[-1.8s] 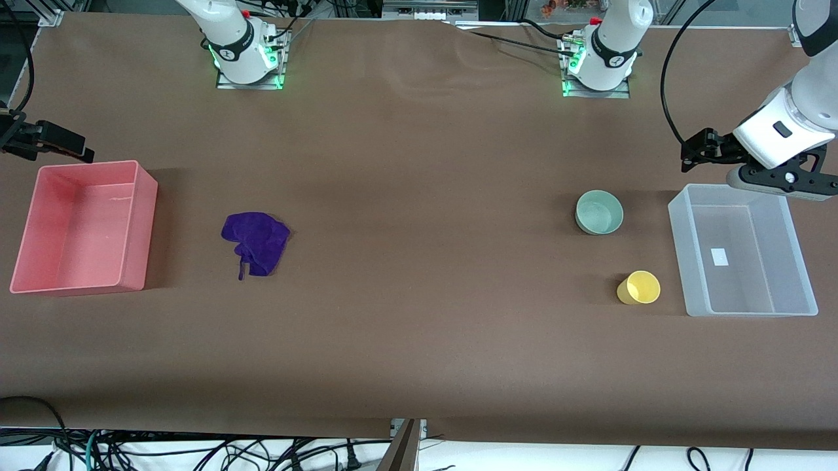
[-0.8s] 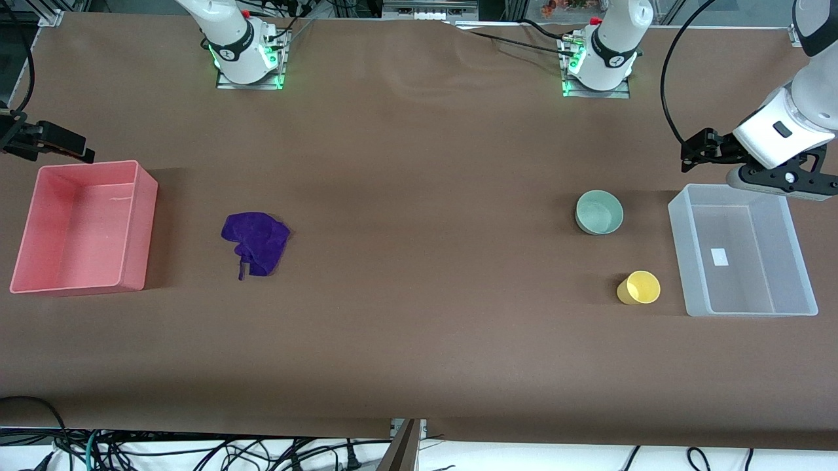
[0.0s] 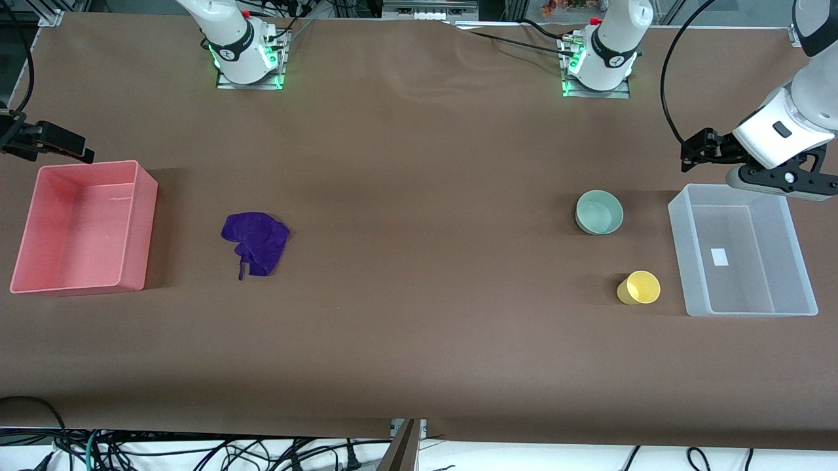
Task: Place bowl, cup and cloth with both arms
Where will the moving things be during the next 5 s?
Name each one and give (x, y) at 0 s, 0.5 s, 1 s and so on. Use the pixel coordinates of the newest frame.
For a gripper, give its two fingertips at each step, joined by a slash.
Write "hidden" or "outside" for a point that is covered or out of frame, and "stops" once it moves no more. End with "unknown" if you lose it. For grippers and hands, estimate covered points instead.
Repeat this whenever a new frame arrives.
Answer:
purple cloth: (257, 242) (257, 242) (257, 242) (257, 242) (257, 242) (257, 242) (257, 243) (252, 244) (173, 223) (62, 185) (77, 192)
green bowl: (598, 212) (598, 212) (598, 212) (598, 212) (598, 212) (601, 213) (625, 208) (660, 202) (738, 216) (732, 240) (730, 243)
robot's left gripper: (685, 167)/(737, 175) (685, 167)/(737, 175) (676, 160)/(726, 168) (635, 191)/(676, 199) (606, 210)/(639, 220) (615, 220)/(628, 227) (620, 225)/(621, 226) (685, 214)/(686, 215) (760, 228)/(762, 228) (753, 252)/(754, 253) (748, 252)/(769, 264)
robot's right gripper: (38, 156)/(90, 158) (38, 156)/(89, 159) (42, 179)/(92, 181) (87, 212)/(131, 214) (151, 239)/(190, 239) (215, 246)/(249, 247) (242, 247)/(271, 247) (251, 250)/(256, 250) (166, 229)/(170, 229) (57, 192)/(61, 191) (79, 197)/(82, 196)

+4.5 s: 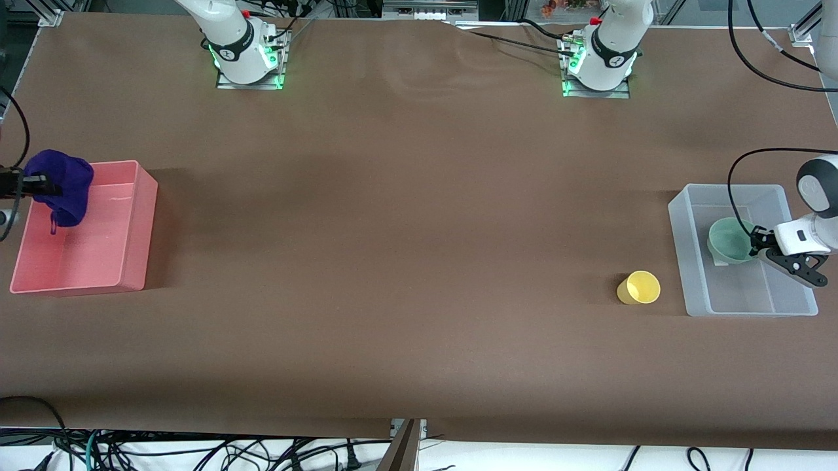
purple cloth: (60, 184) (77, 192) (94, 200) (105, 208) stops
yellow cup: (639, 288) (639, 288) (639, 288) (639, 288) (638, 288) (654, 278) (720, 243) (732, 238) (738, 237) (735, 245) (735, 245)
robot's left gripper: (753, 253)/(754, 253) (748, 251)/(770, 264) (712, 253)/(750, 273) (658, 284)/(689, 297) (646, 289)/(663, 296) (650, 292)/(651, 292) (733, 251)/(734, 252) (761, 230)/(762, 231) (755, 244)/(756, 245) (748, 238)/(766, 249) (736, 205)/(779, 223)
robot's right gripper: (57, 192)/(60, 191) (79, 197)/(82, 196) (101, 206)/(104, 206) (88, 219)/(102, 215) (43, 219)/(85, 211) (58, 192)/(108, 187) (19, 179)/(78, 175) (25, 152)/(82, 152) (32, 155)/(88, 156) stops

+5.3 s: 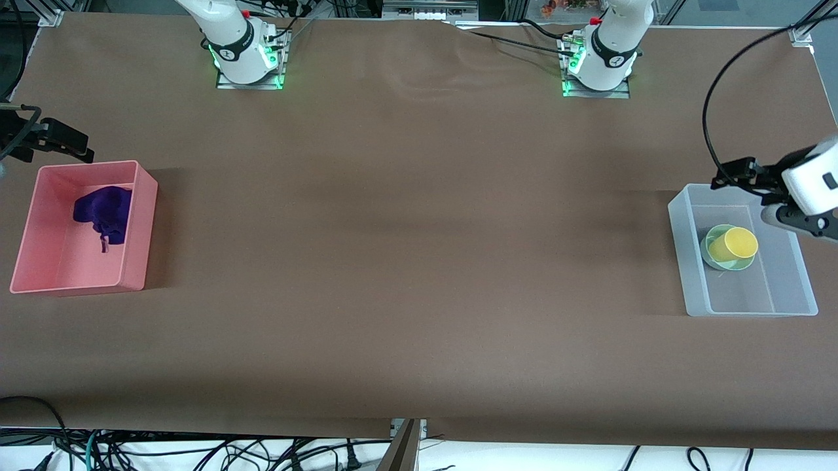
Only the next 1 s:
robot's left gripper: (714, 184)/(761, 198) (690, 158)/(739, 169) (680, 148)/(731, 156)

